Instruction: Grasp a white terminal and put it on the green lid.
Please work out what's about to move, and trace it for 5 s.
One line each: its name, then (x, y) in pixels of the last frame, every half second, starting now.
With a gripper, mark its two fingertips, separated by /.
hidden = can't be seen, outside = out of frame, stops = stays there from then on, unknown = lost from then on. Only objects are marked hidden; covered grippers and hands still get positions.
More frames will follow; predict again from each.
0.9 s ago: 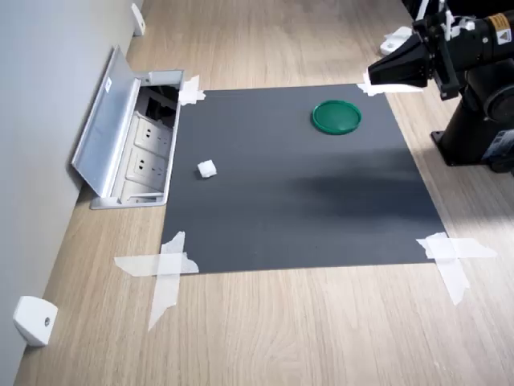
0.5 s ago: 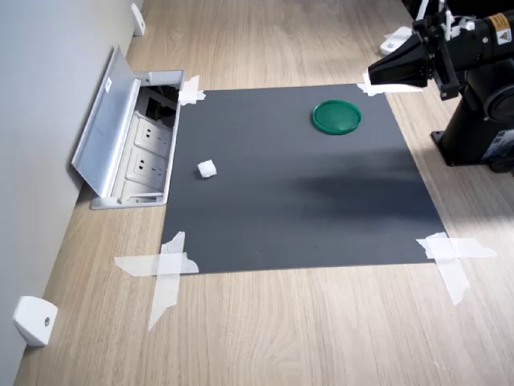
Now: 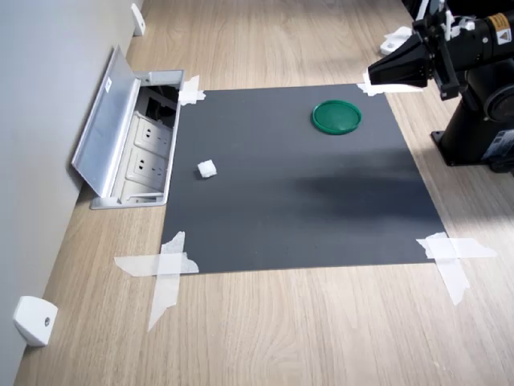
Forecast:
white terminal block: (207, 169) (207, 169) (207, 169) (207, 169) (207, 169) (207, 169) (207, 169) (207, 169) (207, 169) (208, 164) (209, 157)
black robot gripper: (370, 79)/(369, 72) (370, 79)/(369, 72) (370, 79)/(369, 72) (372, 74)/(370, 67) (361, 62)/(358, 56) (324, 74)/(320, 69) (266, 101)/(257, 88) (235, 148)/(227, 125) (220, 177)/(212, 152) (216, 176)/(209, 155) (215, 168)/(210, 152)

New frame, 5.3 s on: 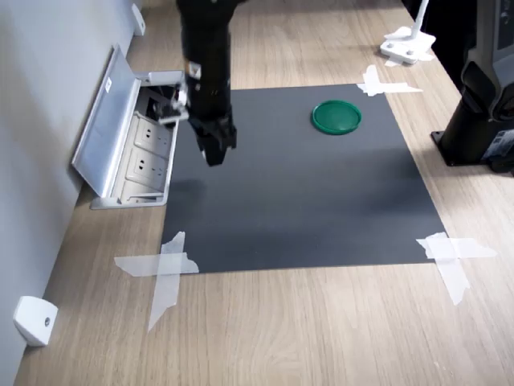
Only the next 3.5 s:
white terminal block: (210, 154) (293, 113) (330, 101) (336, 107) (340, 110) stops
black robot gripper: (214, 164)/(210, 150) (298, 122)/(292, 109) (335, 108)/(328, 96) (340, 114)/(333, 101) (345, 114)/(337, 100) (351, 109)/(341, 88) (350, 48)/(343, 35) (359, 28)/(356, 18)

